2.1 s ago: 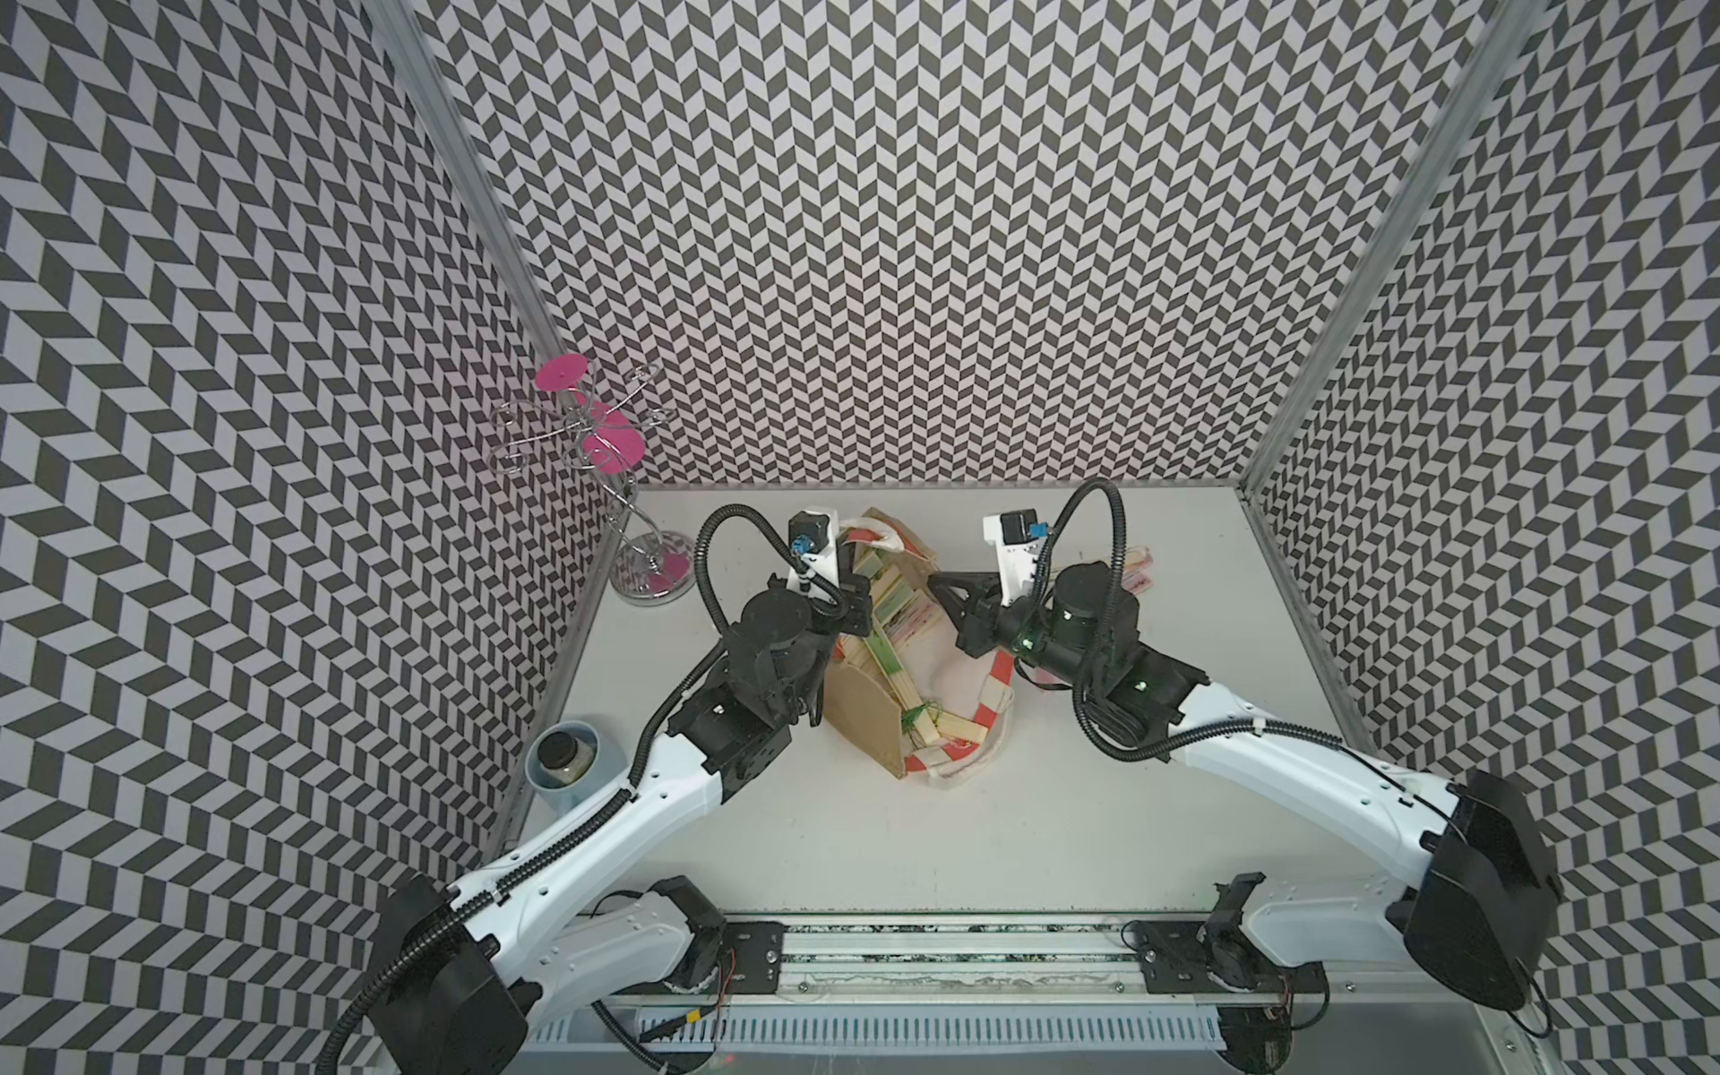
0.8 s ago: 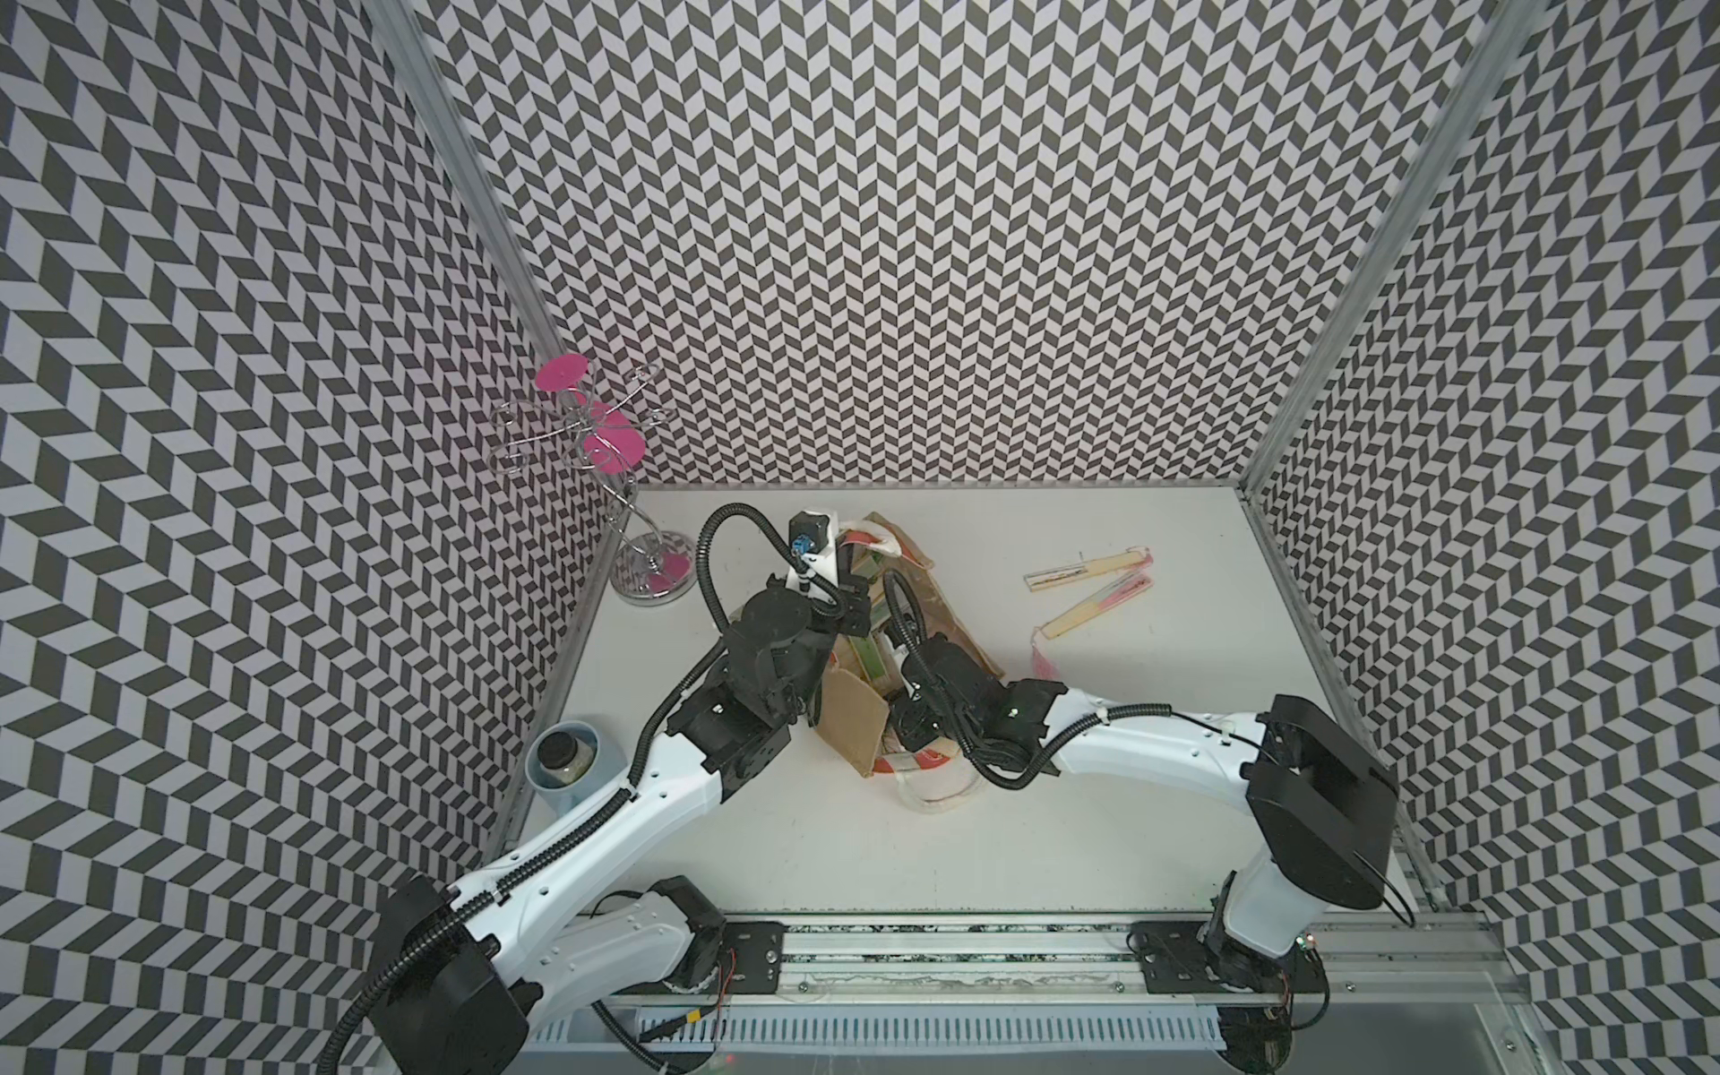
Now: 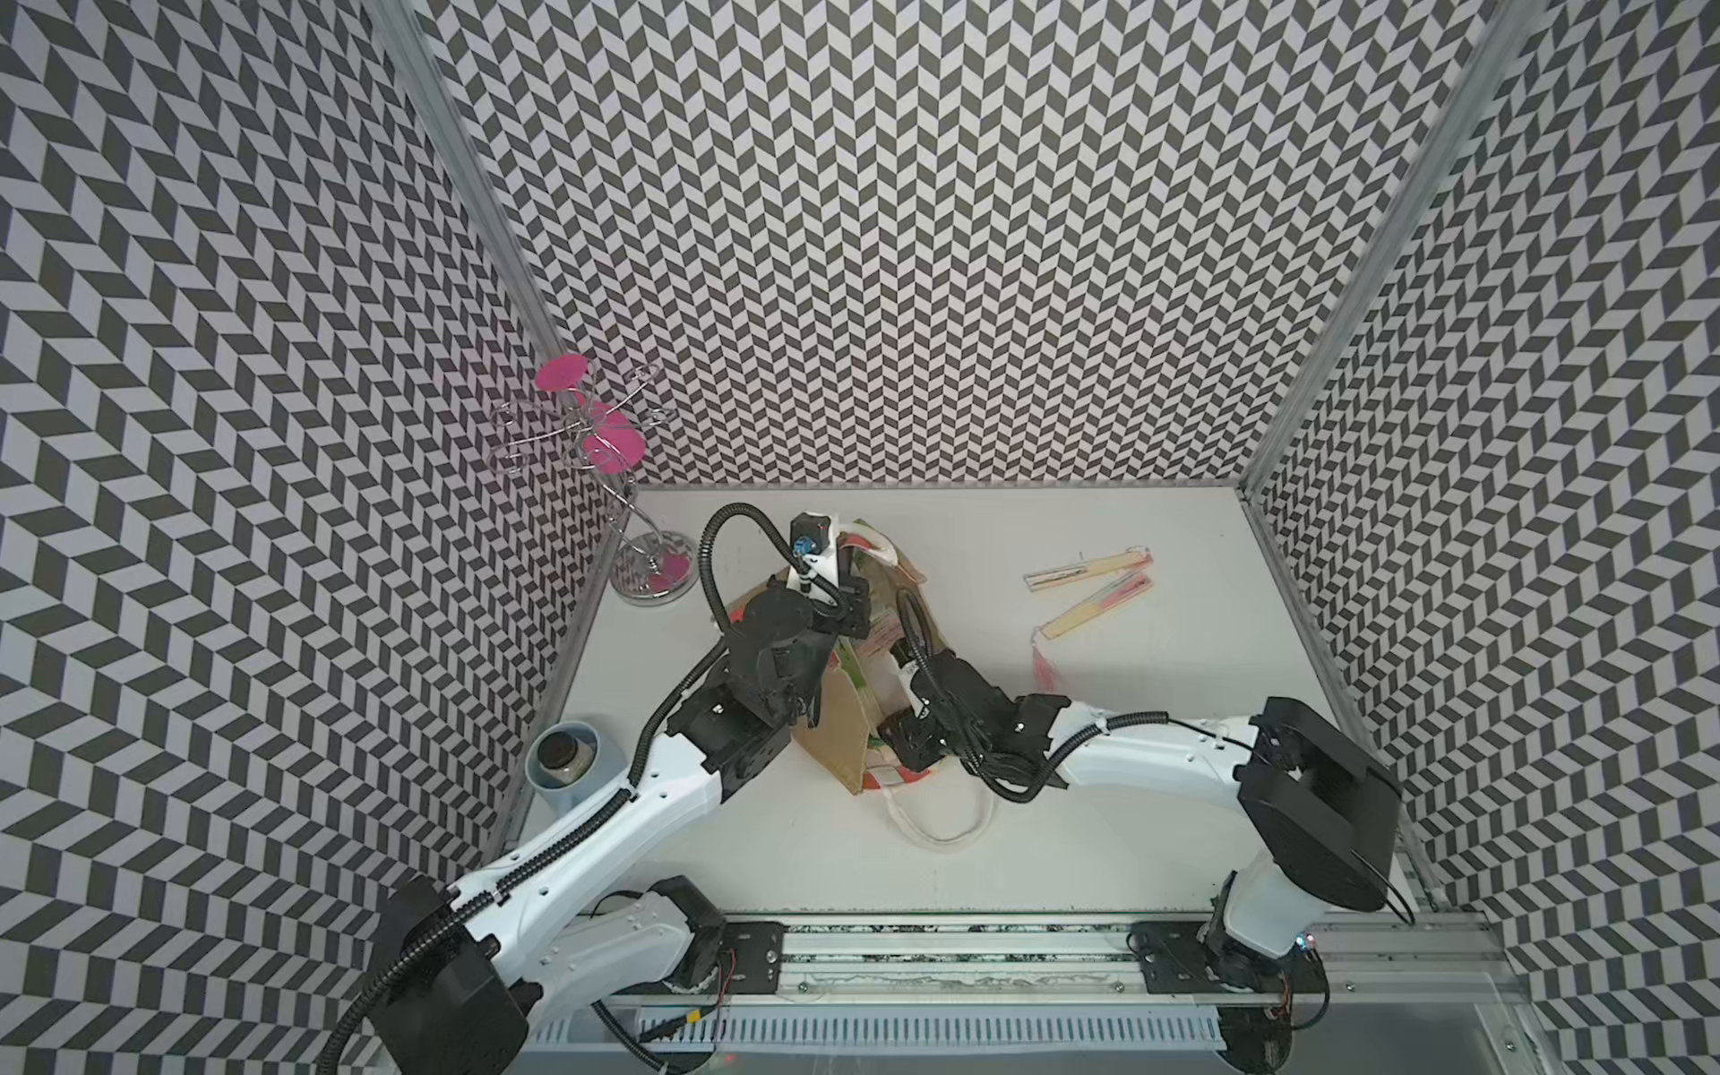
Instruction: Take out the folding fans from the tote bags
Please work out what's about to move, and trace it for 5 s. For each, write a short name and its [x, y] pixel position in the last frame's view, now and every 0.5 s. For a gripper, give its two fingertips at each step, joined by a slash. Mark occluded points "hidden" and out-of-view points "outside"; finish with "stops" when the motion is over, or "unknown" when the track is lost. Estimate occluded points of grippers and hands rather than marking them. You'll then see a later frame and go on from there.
green folding fan with green tassel: [863, 685] [863, 688] [864, 687] [867, 688] [876, 677] [888, 644] [900, 602] [874, 639] [864, 680] stops
robot's right gripper: [878, 734]/[905, 718] [858, 731]/[885, 715] [853, 738]/[880, 723] [867, 723]/[878, 718] [882, 703]/[889, 700] [915, 668]/[922, 665] [917, 647]/[924, 644] [878, 667]/[884, 664] [867, 664]/[876, 661] [854, 690]/[877, 680] [834, 690]/[861, 678]

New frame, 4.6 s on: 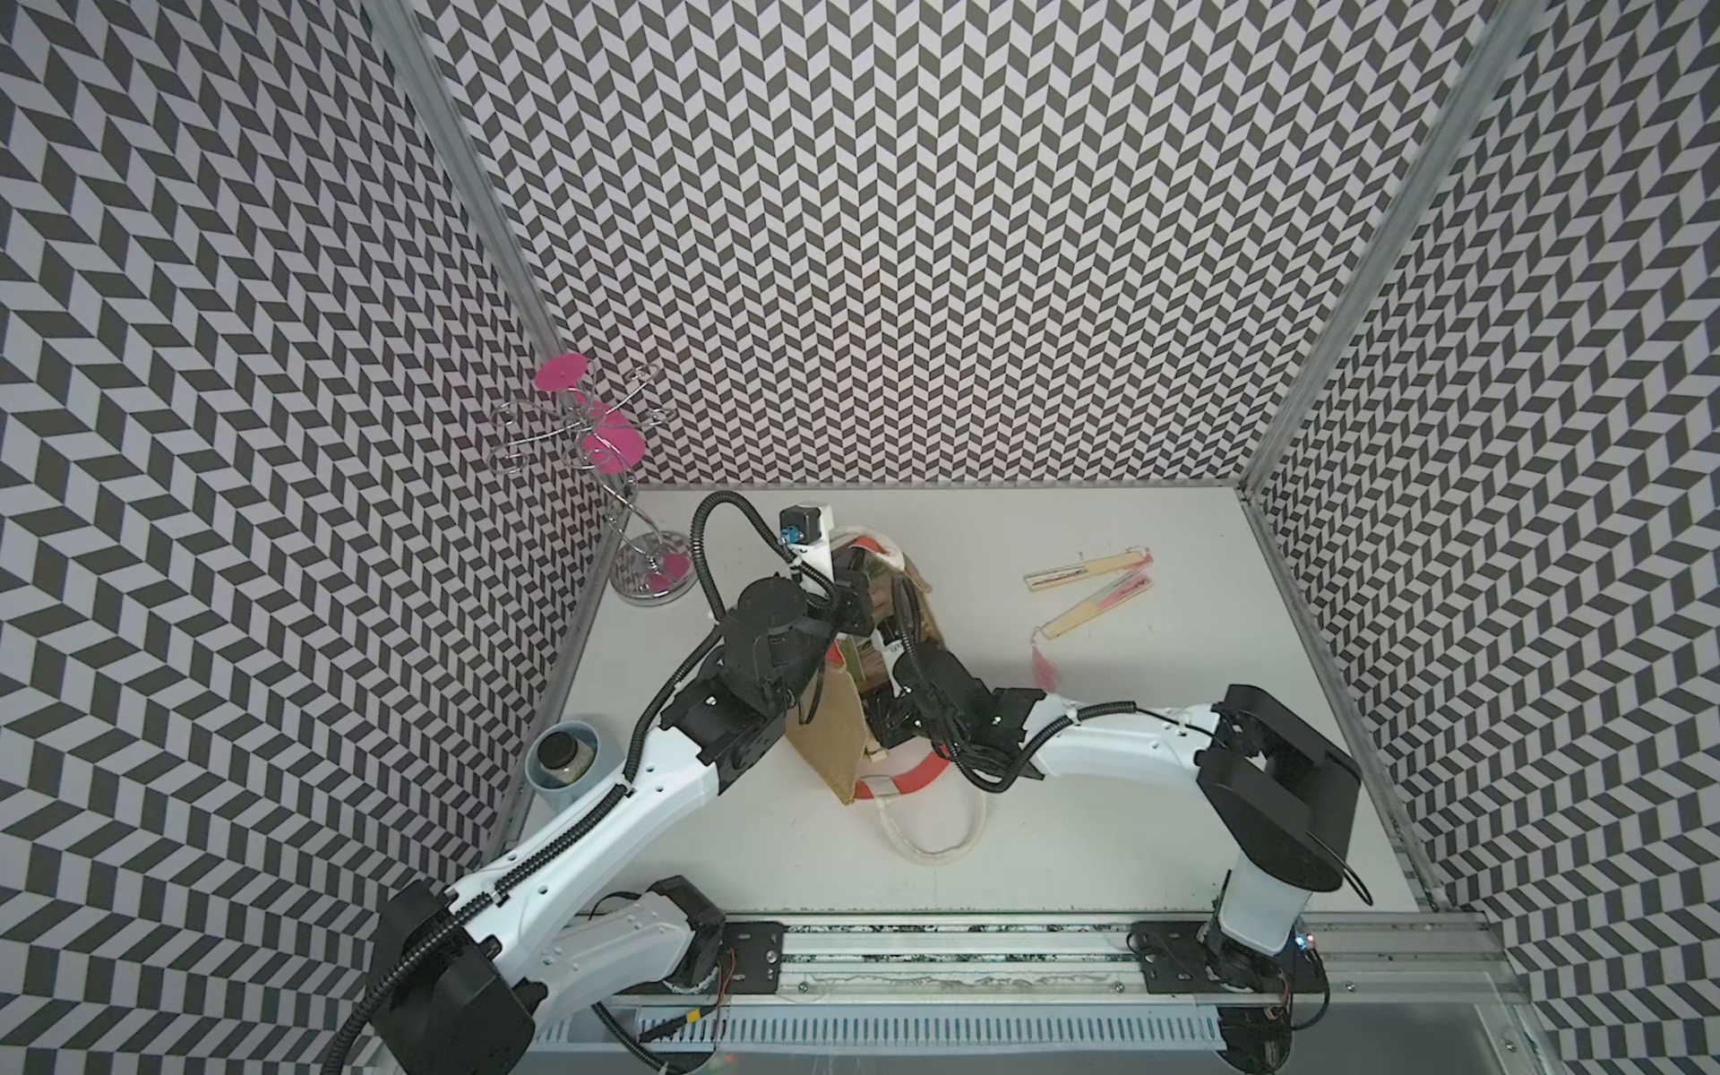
green folding fan with green tassel: [860, 688] [860, 683] [860, 677] [860, 672] [892, 640] [969, 590] [1104, 569] [1186, 595] [1160, 623] [1149, 634] [1148, 634]
robot's right gripper: [855, 702]/[880, 691] [828, 685]/[855, 673] [825, 681]/[851, 671] [834, 681]/[840, 678] [863, 653]/[868, 650] [932, 590]/[938, 587] [1120, 528]/[1125, 529] [1177, 618]/[1181, 622] [1146, 624]/[1150, 628] [1136, 621]/[1140, 626] [1150, 618]/[1164, 641]

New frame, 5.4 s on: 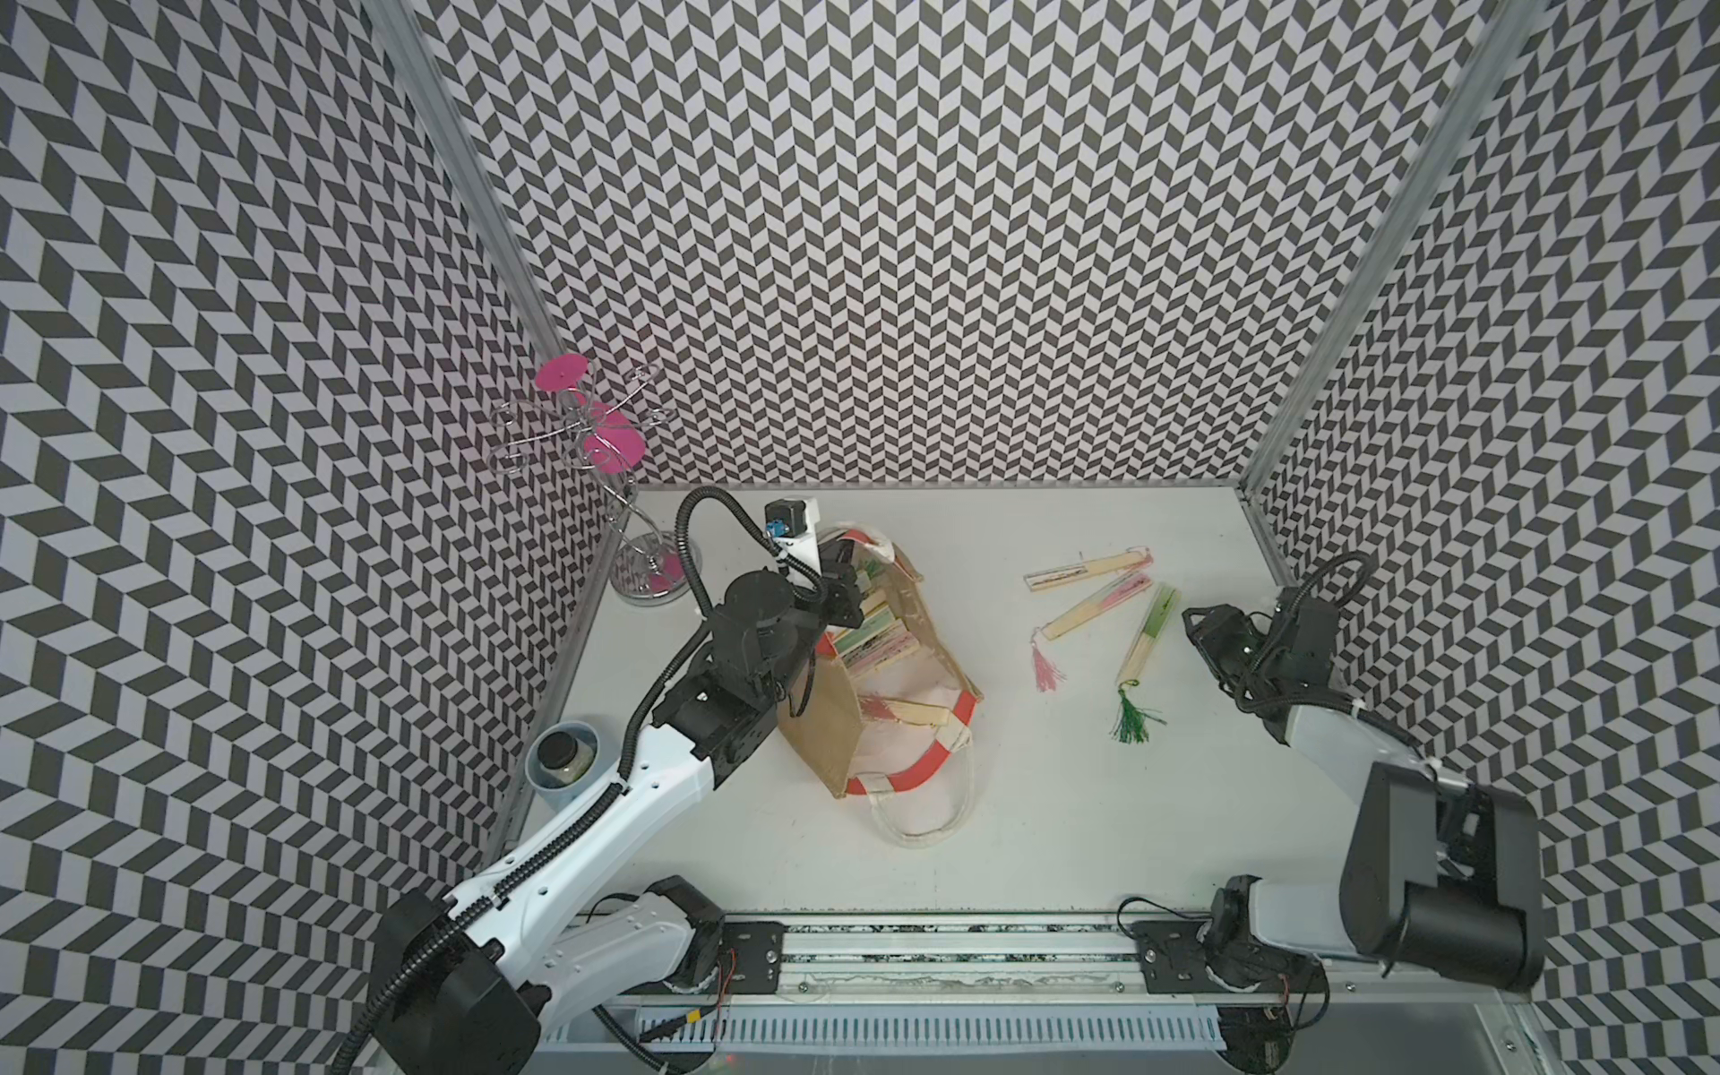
burlap tote bag with red trim: [868, 666] [870, 664] [871, 664] [872, 663] [874, 661] [876, 661] [874, 661] [865, 662] [858, 662] [860, 656] [857, 613]
pink folding fan: [900, 709] [900, 707] [900, 708] [902, 712] [906, 715] hidden hidden hidden [879, 686] [879, 656] [954, 605]
robot's left gripper: [847, 537]/[848, 537] [851, 539]/[851, 539] [855, 538]/[855, 539] [880, 537]/[881, 537] [885, 540]/[886, 540] [889, 542]/[890, 542] [891, 543]/[892, 543] [889, 540]/[889, 540] [875, 528]/[875, 528] [858, 522]/[859, 522] [808, 511]/[808, 511]
robot's right gripper: [1180, 613]/[1195, 634] [1067, 621]/[1088, 619] [967, 703]/[989, 688] [922, 745]/[942, 724] [912, 744]/[944, 710] [904, 734]/[932, 700] [906, 718]/[918, 701] [903, 713]/[907, 708] [890, 714]/[895, 709] [910, 686]/[916, 682] [989, 649]/[994, 645]

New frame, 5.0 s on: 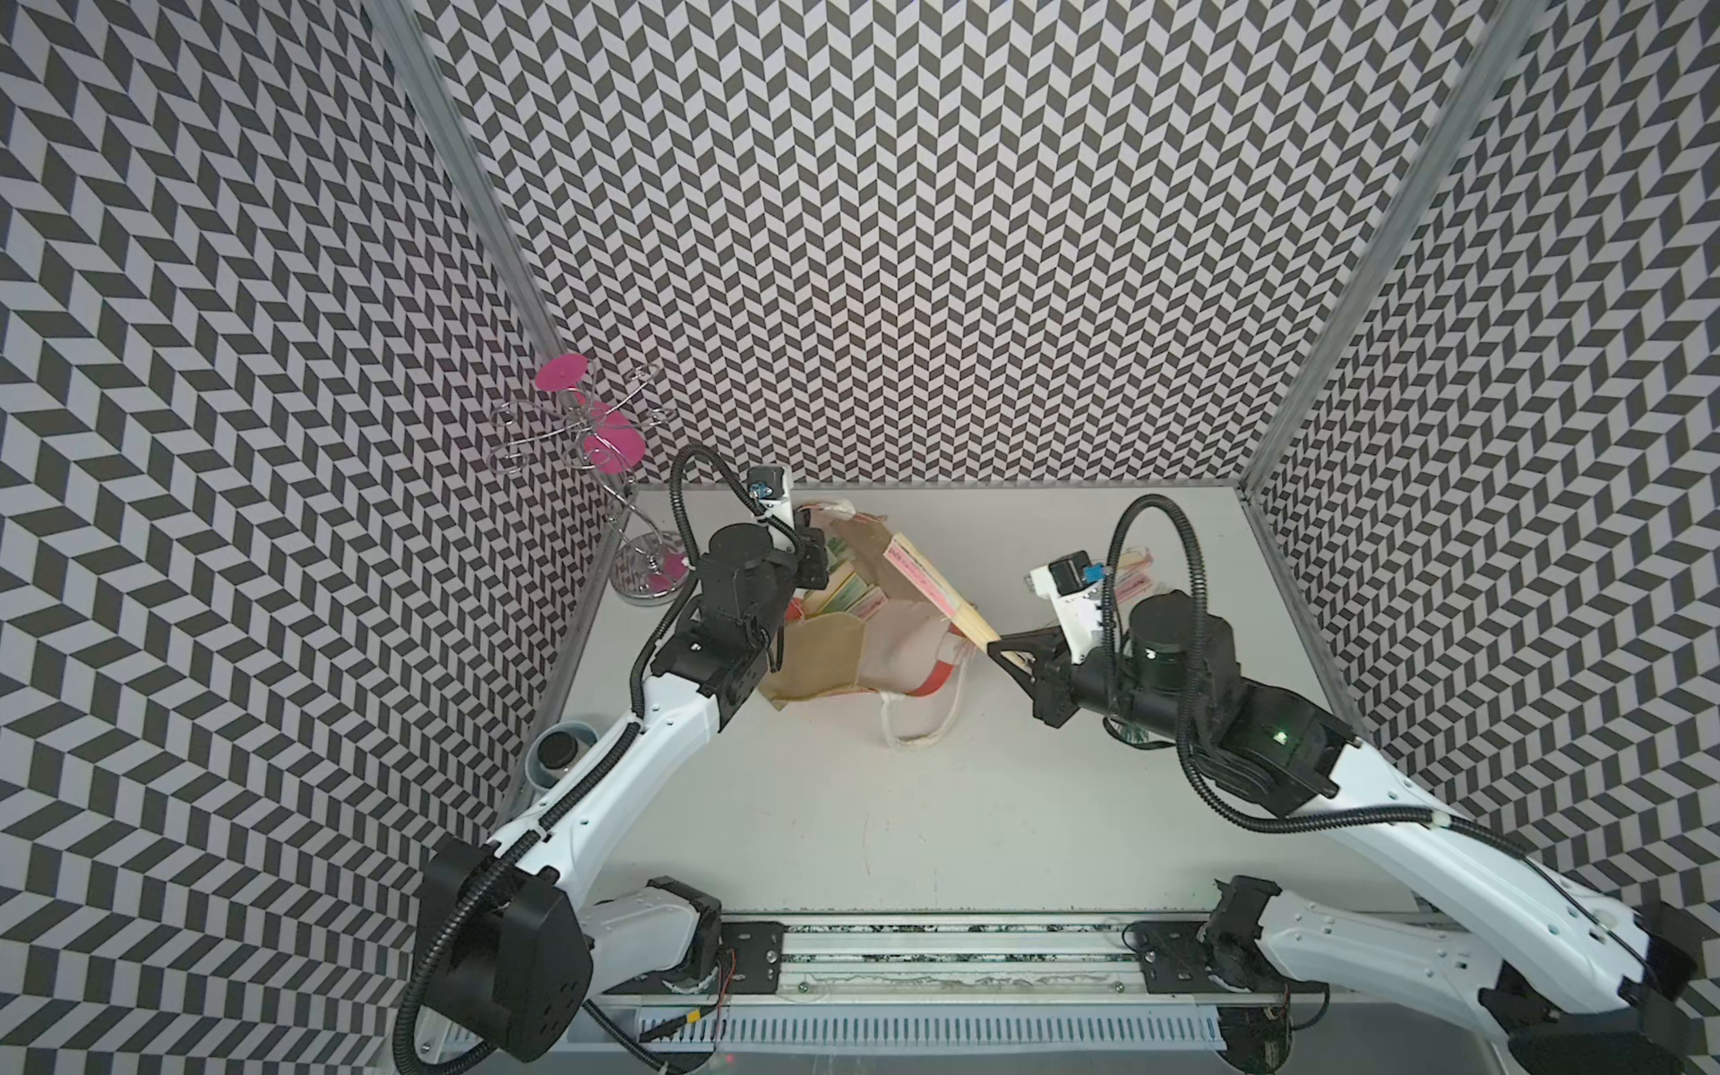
pink folding fan: [954, 605] [1036, 596] [1088, 611] [1093, 661] [1104, 697] [1139, 675] [1244, 688] [1228, 707] stops
robot's right gripper: [989, 649]/[994, 645] [1058, 622]/[1062, 620] [1118, 657]/[1122, 659] [1102, 729]/[1105, 732] [1116, 736]/[1119, 739] [1151, 700]/[1153, 703] [1242, 708]/[1243, 713] [1227, 733]/[1232, 751] [1248, 709]/[1268, 753] [1216, 622]/[1260, 664] [1079, 635]/[1130, 652]

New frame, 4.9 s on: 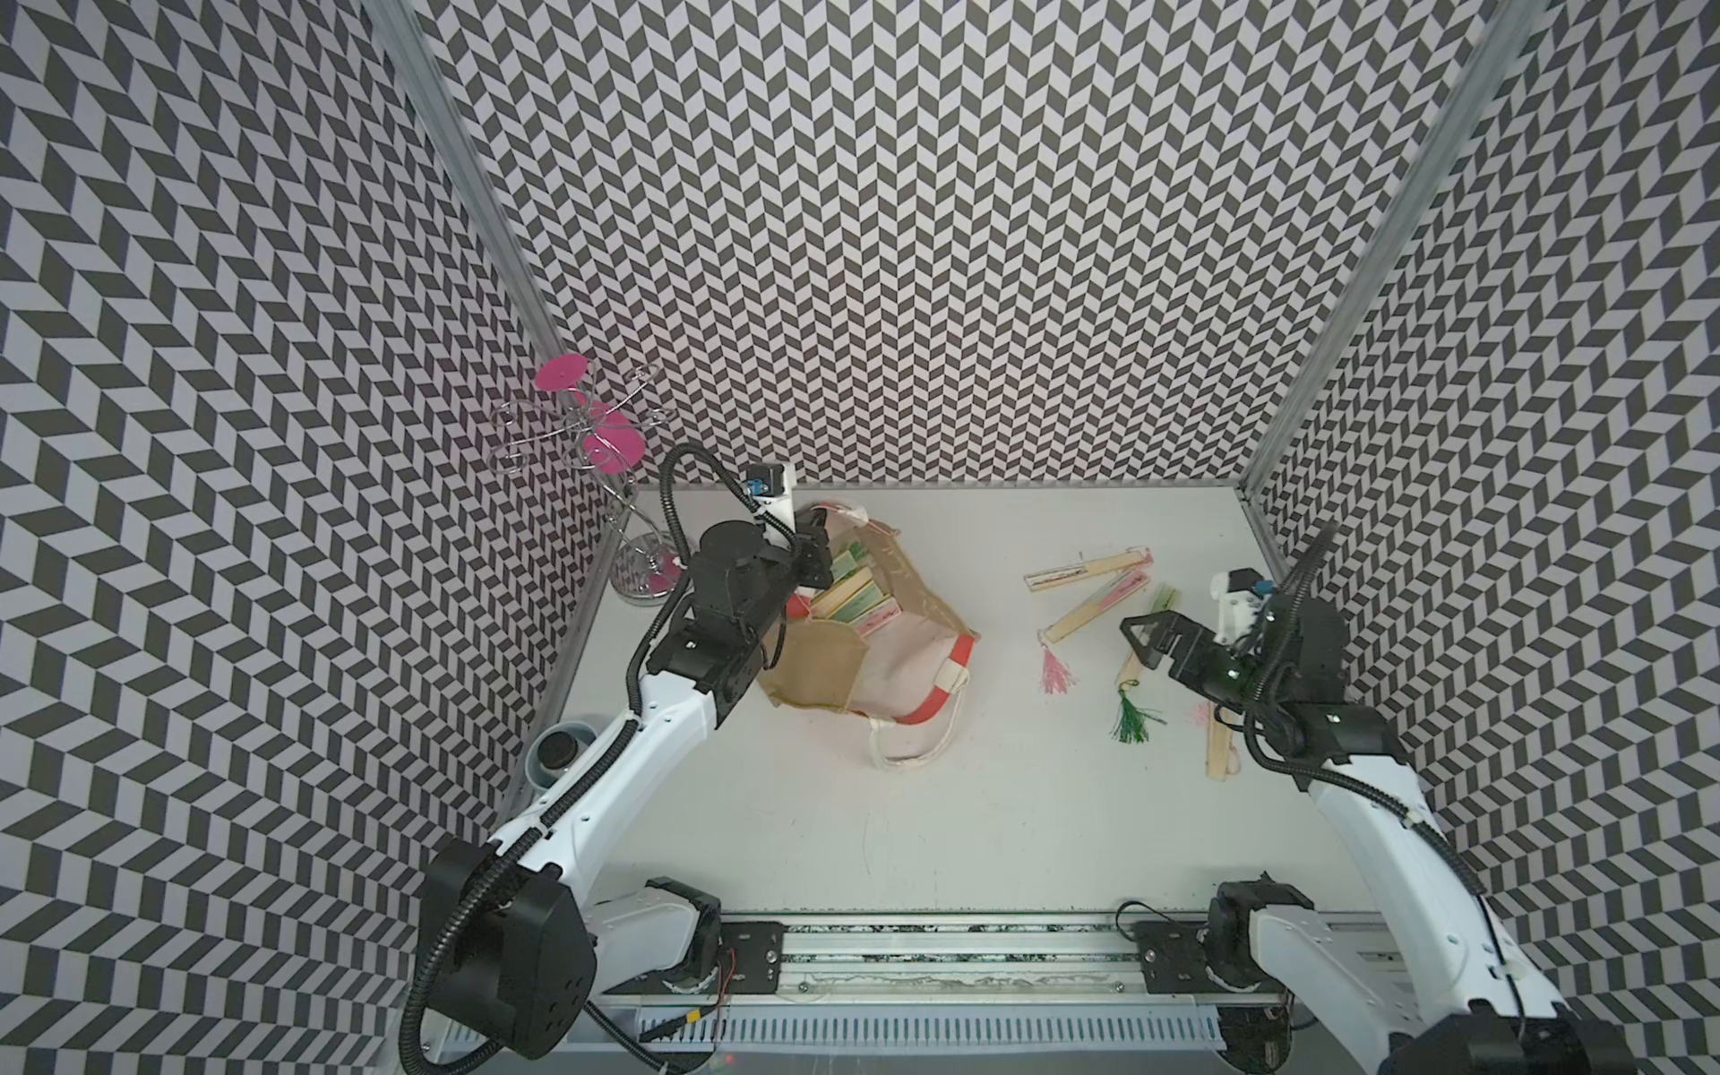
burlap tote bag with red trim: [857, 626] [860, 626] [860, 632] [864, 645] [876, 639] [870, 636] [872, 638] [884, 643] [896, 633] [909, 622] [916, 615]
robot's left gripper: [822, 509]/[822, 509] [826, 517]/[827, 517] [840, 522]/[840, 522] [860, 527]/[861, 527] [851, 511]/[852, 511] [848, 506]/[848, 506] [840, 512]/[841, 512] [857, 516]/[858, 516] [860, 553]/[860, 553] [854, 605]/[854, 605] [863, 644]/[863, 645]
robot's right gripper: [1120, 626]/[1168, 651] [979, 656]/[1033, 648] [903, 696]/[934, 682] [883, 712]/[906, 704] [891, 699]/[917, 687] [856, 708]/[883, 695] [864, 684]/[894, 677] [830, 670]/[862, 667] [862, 665]/[892, 669] [889, 637]/[923, 642] [901, 617]/[930, 621]

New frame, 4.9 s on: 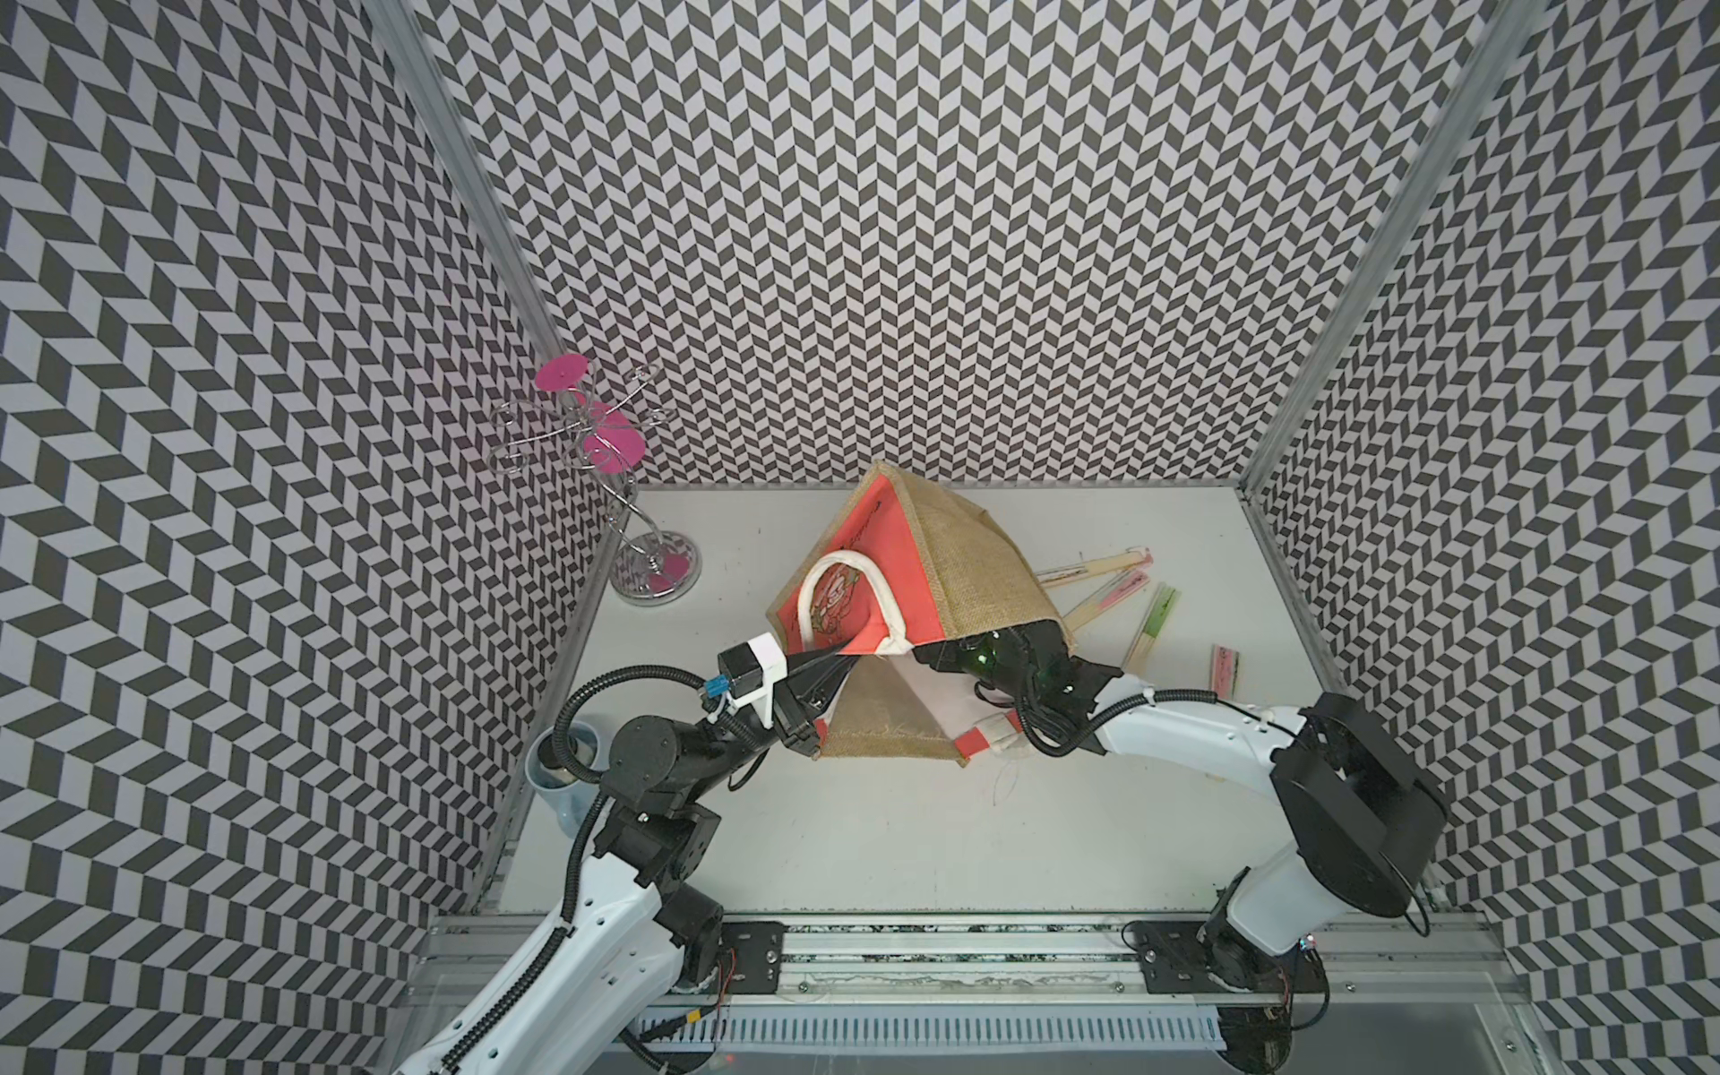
burlap tote bag with red trim: [916, 615] [916, 613] [916, 615] [915, 612] [926, 611] [946, 618] [957, 650] [957, 642] [944, 656] [932, 669] [922, 680]
robot's left gripper: [863, 644]/[863, 645] [866, 641]/[866, 642] [867, 643]/[868, 644] [931, 657]/[931, 658] [931, 657]/[931, 658] [906, 636]/[907, 637] [873, 577]/[873, 578] [861, 594]/[862, 594] [883, 601]/[884, 602] stops
robot's right gripper: [902, 616]/[931, 620] [906, 620]/[930, 622] [907, 622]/[926, 624] [888, 615]/[915, 621] [907, 617]/[921, 619] [935, 622]/[945, 623] [938, 637]/[943, 637] [950, 641]/[974, 637] [924, 685]/[958, 668] [908, 722]/[948, 695] [901, 734]/[938, 708]

